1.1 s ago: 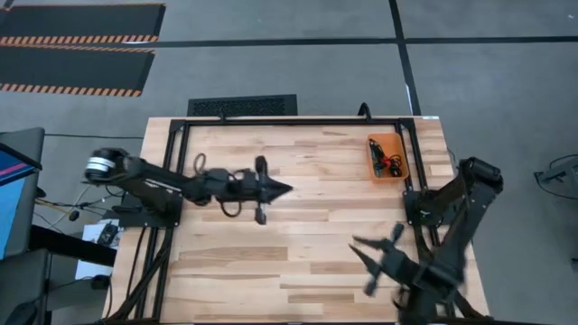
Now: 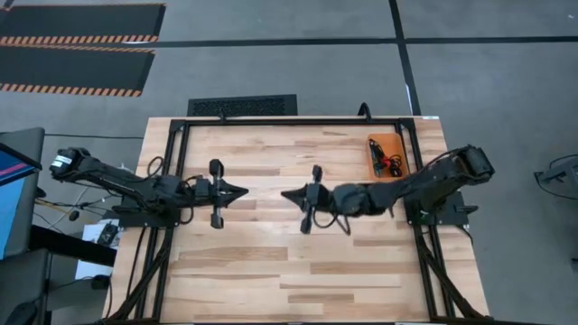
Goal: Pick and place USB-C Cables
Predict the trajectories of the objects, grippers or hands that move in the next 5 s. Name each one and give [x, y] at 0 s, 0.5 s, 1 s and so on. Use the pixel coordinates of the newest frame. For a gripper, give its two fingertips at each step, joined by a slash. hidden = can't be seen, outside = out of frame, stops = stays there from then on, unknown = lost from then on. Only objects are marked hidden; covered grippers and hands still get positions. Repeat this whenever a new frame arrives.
robot's left gripper: [249, 191]/[249, 191] [225, 185]/[225, 185] [226, 185]/[226, 185] [227, 192]/[227, 192] [228, 187]/[228, 187] [221, 189]/[221, 189] [223, 205]/[223, 205] [226, 195]/[226, 195] stops
robot's right gripper: [281, 196]/[281, 194] [312, 182]/[312, 182] [342, 186]/[342, 186] [356, 186]/[356, 186] [358, 184]/[358, 184] [366, 190]/[366, 189] [362, 194]/[362, 194] stops

